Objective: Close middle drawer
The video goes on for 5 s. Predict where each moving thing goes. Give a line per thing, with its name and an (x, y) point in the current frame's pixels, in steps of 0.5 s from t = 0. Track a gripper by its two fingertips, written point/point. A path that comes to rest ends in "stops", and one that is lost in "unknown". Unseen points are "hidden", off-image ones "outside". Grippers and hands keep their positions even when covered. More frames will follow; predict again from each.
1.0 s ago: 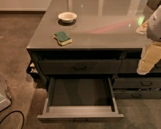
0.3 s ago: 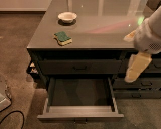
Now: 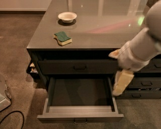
dark gray drawer with metal handle: (80, 101) (80, 101) (80, 101) (80, 101) (80, 101) (80, 101) (80, 101) (80, 100) (80, 99) (80, 97) (80, 94)
robot gripper with yellow fingers: (109, 55)/(116, 94) (97, 76)/(104, 110) (92, 93)/(98, 124) (92, 103)/(97, 128) (91, 117)/(94, 128) (90, 126)/(92, 128) (91, 126)/(92, 128) (91, 126)/(92, 128) (91, 123)/(92, 125) (91, 117)/(91, 122) (93, 107)/(90, 123)

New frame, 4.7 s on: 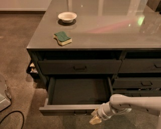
dark gray drawer with metal handle: (80, 96) (80, 93) (80, 88) (80, 87) stops
robot gripper with yellow fingers: (92, 114)/(90, 123) (94, 104)/(90, 123) (94, 98)/(89, 121) (93, 99)/(88, 118) (91, 101)/(88, 115) (89, 103)/(87, 111) (86, 106)/(87, 108) (80, 99)/(81, 101) (77, 95)/(78, 97) (76, 93)/(77, 95) (76, 92)/(75, 96)

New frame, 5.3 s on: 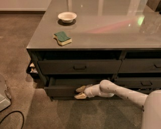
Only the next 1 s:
dark gray drawer with metal handle: (80, 87) (80, 85) (80, 82)
robot gripper with yellow fingers: (76, 90)/(75, 97) (77, 86)/(74, 102) (80, 82)/(74, 102)

